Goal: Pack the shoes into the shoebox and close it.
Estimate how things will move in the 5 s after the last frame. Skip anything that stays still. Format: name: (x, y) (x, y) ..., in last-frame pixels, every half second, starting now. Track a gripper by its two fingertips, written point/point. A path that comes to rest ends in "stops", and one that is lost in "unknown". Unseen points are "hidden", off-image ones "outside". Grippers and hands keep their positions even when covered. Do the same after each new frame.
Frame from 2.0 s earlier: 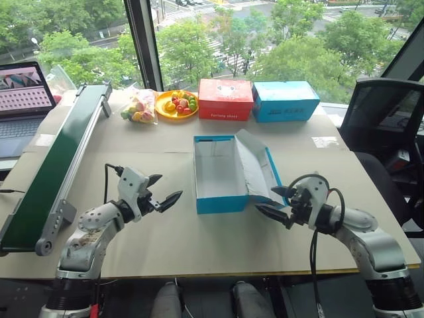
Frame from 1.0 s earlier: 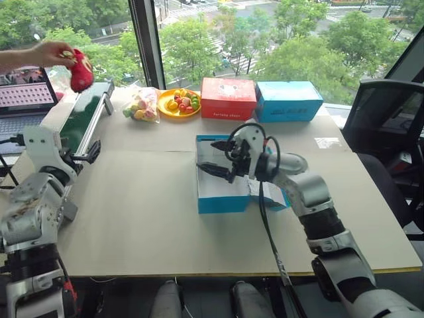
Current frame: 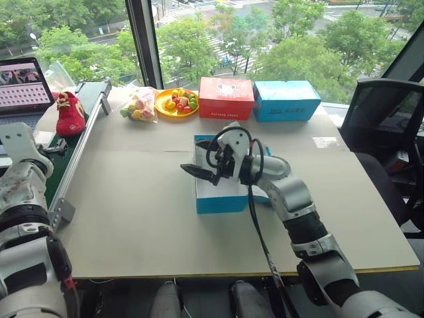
red shoe: (70, 115) (60, 134) (57, 147) (81, 126) (150, 71) (202, 69) (226, 69) (218, 96) (217, 144) (233, 165) (231, 170)
blue shoebox with hinged lid: (229, 174) (229, 174) (233, 174) (234, 174) (232, 173) (231, 173) (230, 173) (230, 173) (233, 173) (239, 172) (237, 177)
left gripper: (64, 139)/(30, 140) (68, 142)/(35, 142) (69, 152)/(42, 145) (91, 135)/(73, 120) (153, 83)/(142, 64) (201, 68)/(188, 63) (222, 62)/(209, 63) (202, 102)/(185, 93) (176, 159)/(160, 135) (179, 158)/(163, 135) (155, 150)/(134, 133)
right gripper: (180, 166)/(195, 143) (184, 167)/(198, 144) (185, 168)/(199, 145) (193, 146)/(205, 132) (211, 91)/(220, 96) (216, 80)/(226, 82) (223, 76)/(231, 77) (219, 102)/(228, 93) (217, 147)/(225, 128) (229, 171)/(234, 156) (204, 146)/(219, 133)

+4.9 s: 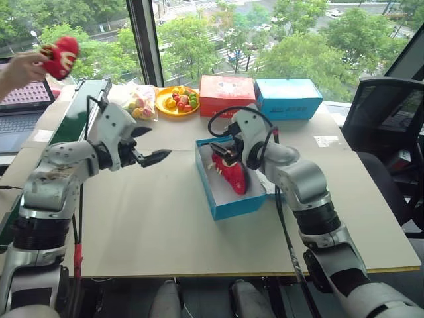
red shoe: (231, 170) (233, 170) (231, 170) (233, 170) (238, 171) (244, 172) (234, 170) stops
red shoe: (60, 58) (85, 91) (74, 109) (67, 126) (70, 138) (96, 131) (184, 101) (213, 104) (223, 112) (232, 125) (233, 157)
blue shoebox with hinged lid: (237, 177) (238, 177) (237, 177) (238, 177) (242, 177) (248, 177) (239, 176) stops
left gripper: (172, 150)/(153, 129) (88, 149)/(56, 148) (74, 160)/(41, 160) (65, 156)/(33, 157) (77, 159)/(46, 156) (106, 145)/(81, 141) (190, 122)/(164, 116) (218, 126)/(192, 118) (215, 139)/(191, 128) (192, 162)/(172, 147) (181, 177)/(162, 159)
right gripper: (209, 144)/(223, 133) (184, 153)/(201, 137) (179, 170)/(195, 150) (183, 171)/(199, 151) (190, 166)/(207, 147) (193, 154)/(211, 140) (211, 124)/(224, 123) (225, 102)/(236, 104) (233, 101)/(243, 101) (241, 116)/(251, 113) (241, 149)/(250, 143)

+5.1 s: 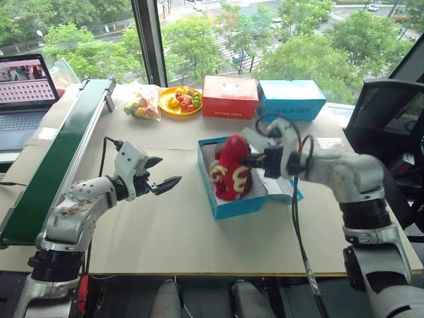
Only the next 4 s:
red shoe: (231, 168) (222, 184) (221, 186) (222, 187) (223, 187) (222, 187) (219, 187) hidden hidden
blue shoebox with hinged lid: (239, 177) (235, 180) (237, 180) (237, 180) (238, 180) (237, 177) (232, 174) (231, 178) (230, 180)
left gripper: (182, 177)/(163, 159) (178, 191)/(161, 171) (185, 197)/(171, 174) (193, 188)/(183, 164) (191, 185)/(184, 160) (185, 174)/(175, 148) (181, 166)/(167, 140) (183, 176)/(167, 152) (184, 182)/(166, 160)
right gripper: (239, 160)/(248, 154) (223, 176)/(230, 165) (205, 160)/(215, 147) (247, 189)/(258, 181) (264, 217)/(273, 215) (272, 189)/(280, 187) (261, 159)/(267, 156) (227, 167)/(222, 157) (209, 173)/(196, 159)

